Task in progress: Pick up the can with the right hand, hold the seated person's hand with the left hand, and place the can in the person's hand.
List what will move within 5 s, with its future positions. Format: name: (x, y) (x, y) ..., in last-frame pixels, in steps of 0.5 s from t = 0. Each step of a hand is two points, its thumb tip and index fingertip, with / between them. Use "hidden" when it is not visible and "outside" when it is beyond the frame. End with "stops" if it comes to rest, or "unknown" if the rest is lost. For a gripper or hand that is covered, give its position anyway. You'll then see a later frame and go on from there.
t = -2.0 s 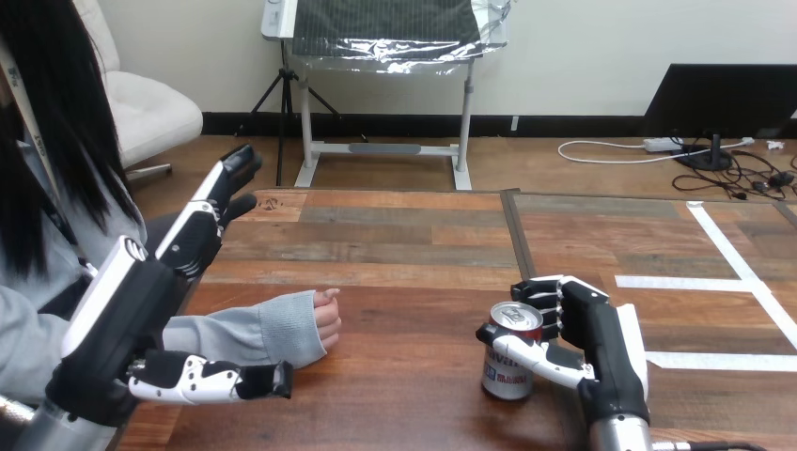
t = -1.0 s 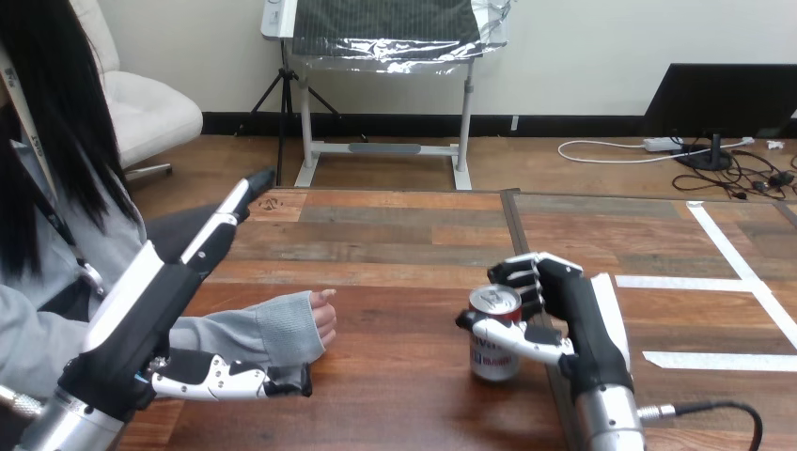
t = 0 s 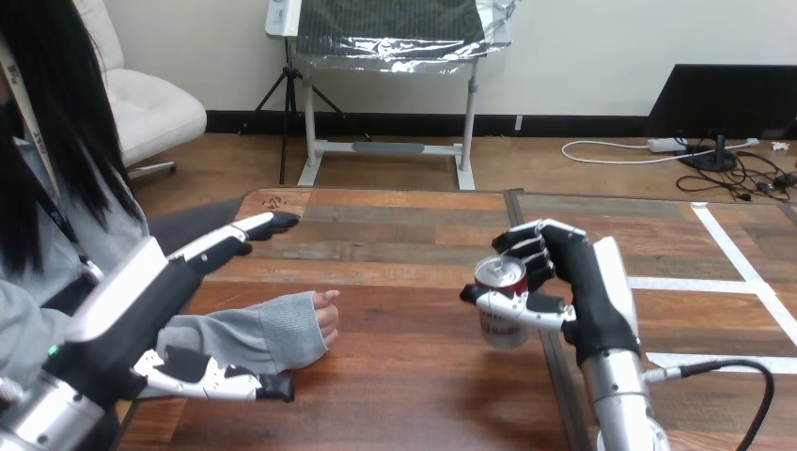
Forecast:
red and silver drink can: (502, 301) (507, 289) (511, 283) (513, 277) (513, 269) (512, 259) (511, 253) (510, 249) stops
left robot hand: (291, 389)/(298, 219) (289, 375)/(304, 214) (286, 375)/(312, 226) (281, 374)/(313, 236) (276, 376)/(311, 249) (270, 376)/(303, 256) (260, 377)/(288, 261) (251, 383)/(275, 272) (242, 388)/(265, 282) (239, 387)/(262, 289) (241, 381)/(263, 294)
right robot hand: (463, 293)/(494, 243) (469, 282)/(500, 232) (472, 275)/(502, 226) (474, 269)/(505, 221) (474, 261)/(506, 212) (473, 253)/(505, 203) (472, 247)/(504, 196) (471, 244)/(504, 192) stops
person's hand: (339, 293)/(334, 308) (339, 294)/(334, 308) (339, 295)/(333, 309) (339, 296)/(333, 310) (338, 301)/(333, 314) (338, 305)/(333, 318) (339, 306)/(335, 319) (341, 306)/(336, 319) (346, 307)/(339, 320) (355, 311)/(344, 325) (367, 318)/(352, 331)

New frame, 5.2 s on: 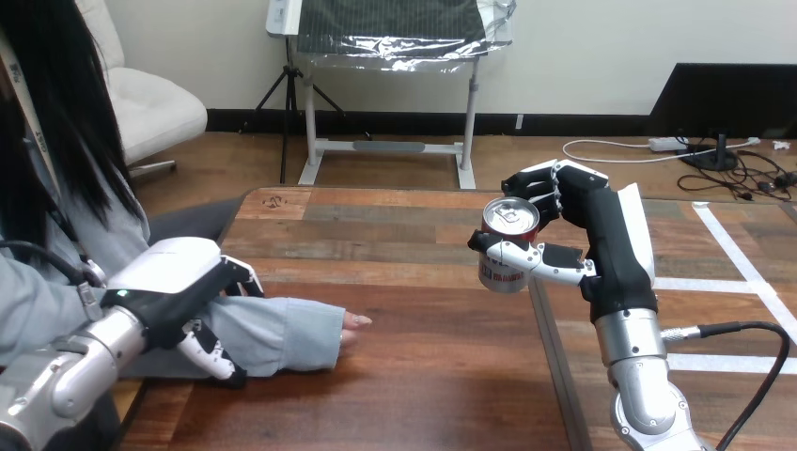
red and silver drink can: (507, 244) (506, 246) (504, 249) (502, 251) (496, 256) (483, 262) (464, 269) (448, 275) (439, 280) (423, 289) (404, 298)
left robot hand: (242, 379)/(263, 297) (260, 381)/(275, 296) (271, 382)/(282, 296) (273, 383)/(283, 302) (273, 384)/(283, 304) (275, 386)/(286, 304) (284, 387)/(296, 304) (297, 382)/(307, 295) (309, 370)/(316, 280) (316, 361)/(323, 271) (318, 360)/(326, 270)
right robot hand: (471, 239)/(502, 187) (471, 241)/(501, 189) (470, 244)/(500, 191) (468, 246)/(498, 192) (461, 252)/(490, 196) (447, 260)/(475, 203) (428, 267)/(455, 210) (412, 274)/(437, 217) (403, 280)/(428, 220) (387, 290)/(410, 229) (369, 301)/(391, 240)
person's hand: (371, 320)/(355, 334) (374, 318)/(360, 331) (375, 320)/(362, 334) (372, 327)/(361, 341) (369, 320)/(367, 339) (369, 307)/(390, 347) (375, 297)/(412, 361) (384, 284)/(428, 354) (391, 268)/(441, 331) (397, 258)/(450, 320) (396, 262)/(448, 327)

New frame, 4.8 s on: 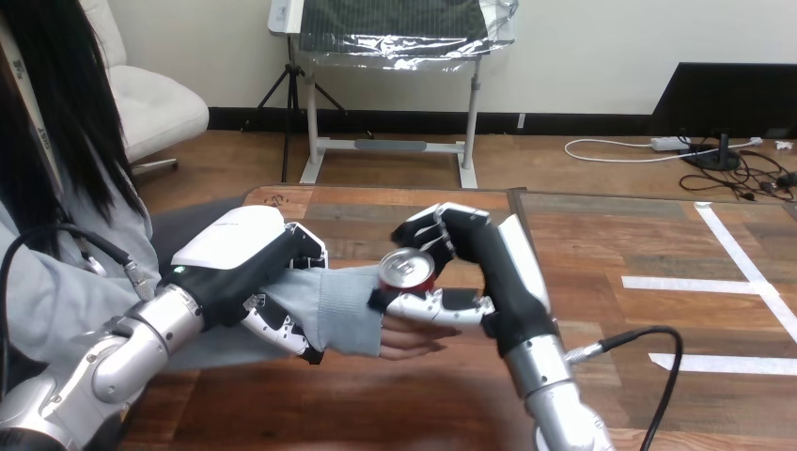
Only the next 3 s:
red and silver drink can: (407, 295) (400, 301) (398, 300) (396, 297) (398, 292) (396, 277) (389, 255)
left robot hand: (319, 359)/(326, 269) (318, 361)/(325, 272) (316, 361)/(324, 272) (315, 356)/(320, 268) (316, 355)/(324, 267) (321, 350)/(336, 257) (341, 343)/(352, 223)
right robot hand: (371, 298)/(394, 237) (365, 306)/(386, 245) (364, 305)/(384, 244) (360, 299)/(382, 239) (362, 294)/(385, 234) (369, 297)/(389, 213) (379, 306)/(407, 198)
person's hand: (398, 259)/(456, 325) (392, 267)/(436, 330) (390, 267)/(433, 329) (386, 264)/(428, 324) (389, 262)/(430, 320) (384, 250)/(426, 301) (369, 237)/(425, 262)

